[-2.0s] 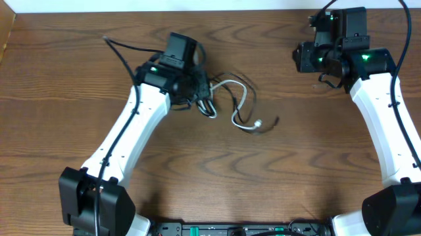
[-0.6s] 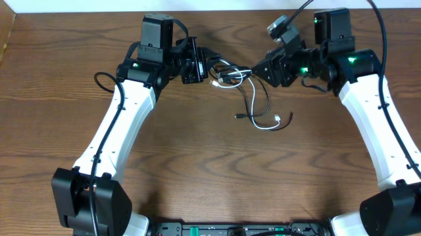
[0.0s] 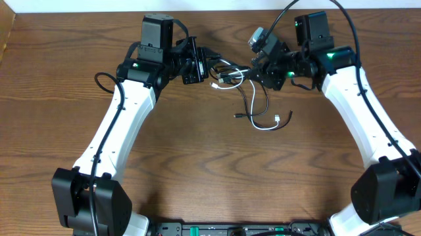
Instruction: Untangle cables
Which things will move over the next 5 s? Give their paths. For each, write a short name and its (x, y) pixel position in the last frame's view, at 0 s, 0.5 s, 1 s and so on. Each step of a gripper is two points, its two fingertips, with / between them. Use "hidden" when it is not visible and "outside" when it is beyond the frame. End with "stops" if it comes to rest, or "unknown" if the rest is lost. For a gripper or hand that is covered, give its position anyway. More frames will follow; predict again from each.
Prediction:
white cable: (245, 92) (241, 90) (230, 95) (236, 96) (244, 97) (240, 96) (240, 96) (234, 96) (223, 97) (213, 97) (212, 94)
black cable: (249, 97) (248, 94) (234, 95) (240, 96) (249, 95) (245, 94) (245, 94) (238, 95) (226, 96) (216, 98) (219, 96)
black cable with silver plug: (239, 85) (237, 83) (220, 92) (227, 93) (237, 93) (232, 91) (232, 90) (225, 93) (213, 97) (203, 101) (203, 98)
robot's left gripper: (220, 57)/(220, 56) (218, 57)/(218, 56) (197, 73)/(198, 72) (212, 63)/(212, 62) (226, 65)/(226, 64) (221, 63)/(221, 62) (222, 63)/(221, 62) (222, 63)/(221, 62) (215, 74)/(215, 73) (181, 87)/(182, 86) (190, 74)/(190, 73)
robot's right gripper: (246, 73)/(251, 64) (245, 67)/(245, 67) (283, 49)/(283, 49) (264, 68)/(276, 60) (256, 81)/(264, 69) (252, 83)/(256, 70) (248, 85)/(252, 74) (242, 81)/(242, 78) (247, 78)/(247, 78) (257, 73)/(257, 73) (239, 74)/(250, 72)

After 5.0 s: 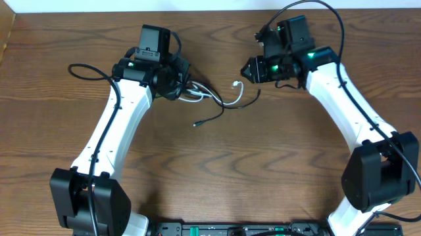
white cable: (210, 94) (227, 90) (232, 94) (233, 99) (230, 100) (222, 94) (215, 84) (201, 92) (208, 90) stops
black cable: (218, 96) (232, 94) (239, 100) (242, 103) (237, 101) (221, 92) (215, 85) (202, 94) (212, 90) stops
black cable with silver plug: (203, 98) (214, 88) (220, 93) (223, 99) (226, 98) (228, 88) (232, 82) (205, 112) (207, 105) stops
robot's left gripper: (188, 76)/(189, 74) (205, 64)/(205, 63) (210, 67)/(210, 66) (212, 68)/(213, 67) (192, 86)/(193, 85) (185, 87)/(185, 86) (184, 89)/(184, 88) (192, 75)/(192, 74) (214, 93)/(241, 92) (187, 78)/(217, 76) (189, 85)/(205, 82)
robot's right gripper: (240, 73)/(251, 71) (232, 81)/(239, 71) (223, 86)/(227, 75) (221, 82)/(221, 81) (226, 75)/(226, 75) (251, 56)/(251, 56) (281, 45)/(284, 44) (277, 46)/(292, 44) (276, 45)/(293, 43) (276, 47)/(293, 44) (271, 55)/(288, 53)

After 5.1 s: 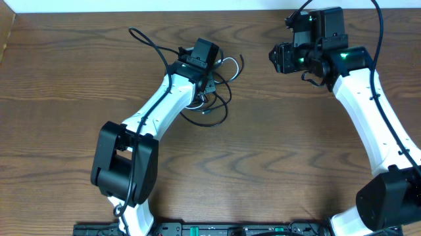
white cable: (208, 90) (208, 90) (208, 89) (214, 84) (222, 77) (218, 81) (205, 92) (206, 96) stops
black cable: (212, 90) (212, 90) (212, 90) (216, 88) (222, 85) (214, 88) (212, 98) (213, 102) stops
black cable with silver plug: (207, 106) (207, 106) (207, 106) (211, 97) (216, 85) (207, 77) (199, 77) (196, 76) (194, 76) (194, 76) (194, 72)
robot's left gripper: (190, 85)/(203, 83) (194, 84)/(199, 83) (196, 84)/(197, 83) (208, 56)/(209, 56) (213, 32)/(214, 32) (209, 26)/(211, 26) (203, 11)/(204, 10) outside outside stops
robot's right gripper: (270, 56)/(287, 53) (269, 57)/(286, 54) (268, 54)/(286, 51) (267, 48)/(286, 44) (256, 47)/(275, 43) (239, 54)/(256, 47) (222, 64)/(236, 56) (219, 66)/(234, 58) (215, 70)/(229, 62) (199, 65)/(212, 54) (195, 62)/(201, 57)

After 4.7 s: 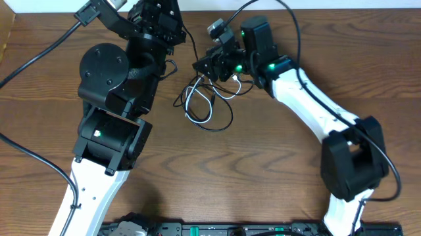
white cable: (207, 98) (207, 96) (210, 91) (213, 88) (215, 88) (217, 87) (219, 88) (247, 96) (270, 102) stops
black cable: (213, 104) (213, 103) (216, 99) (219, 96) (221, 96) (223, 96) (228, 98) (247, 107) (262, 113) stops
black cable with silver plug: (194, 76) (194, 69) (201, 59) (209, 53) (215, 52) (225, 48) (229, 43) (252, 41) (267, 42) (255, 54) (243, 67)
robot's left gripper: outside outside outside outside outside outside (171, 10)/(172, 9) (167, 31)/(169, 30) (176, 48)/(178, 47) stops
robot's right gripper: (194, 65)/(205, 55) (197, 57)/(198, 56) (209, 46)/(209, 46) (221, 33)/(221, 33) (232, 38)/(232, 38) (244, 33)/(244, 33) (260, 22)/(260, 22) (303, 3)/(303, 3) (285, 40)/(285, 40) (317, 42)/(317, 42) (328, 17)/(331, 17)

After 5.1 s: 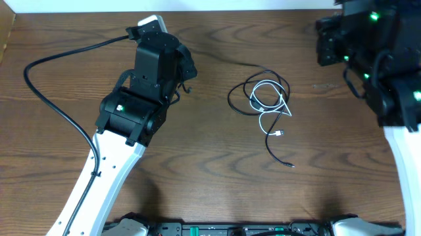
white cable: (270, 104) (270, 104) (269, 104) (262, 103) (259, 103) (255, 103) (251, 102) stops
black cable: (262, 113) (262, 113) (262, 114) (257, 114) (255, 114) (252, 113) (249, 111) (245, 109) stops
black cable with silver plug: (240, 69) (241, 64) (241, 44) (234, 41) (224, 40) (232, 40) (252, 40) (264, 52) (301, 49) (388, 71) (415, 109)
robot's left gripper: (177, 49)/(178, 49) (170, 46)/(171, 46) outside outside outside outside (169, 33)/(186, 26) (173, 58)/(200, 48) (173, 59)/(201, 52) stops
robot's right gripper: (314, 26)/(329, 22) (296, 47)/(314, 45) (276, 46)/(295, 43) (246, 54)/(262, 41) (205, 45)/(220, 24) (213, 27)/(213, 27) outside outside outside outside outside

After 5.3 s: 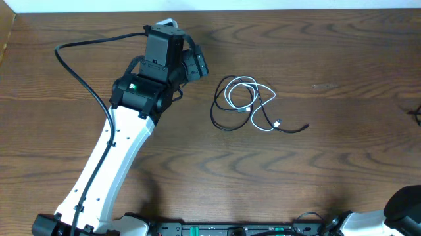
black cable with silver plug: (417, 114) (414, 109) hidden hidden (419, 71) stops
robot's left gripper: (172, 62)/(201, 54) (173, 62)/(201, 55) (173, 62)/(201, 55) (174, 54)/(202, 46) (175, 55)/(203, 47) (175, 55)/(203, 48) (181, 59)/(208, 52) (176, 71)/(202, 70) (179, 76)/(202, 78) stops
robot's right gripper: outside outside outside outside outside outside outside (349, 33)/(380, 30) (279, 45)/(308, 29) (258, 85)/(272, 73) (250, 92)/(256, 86)

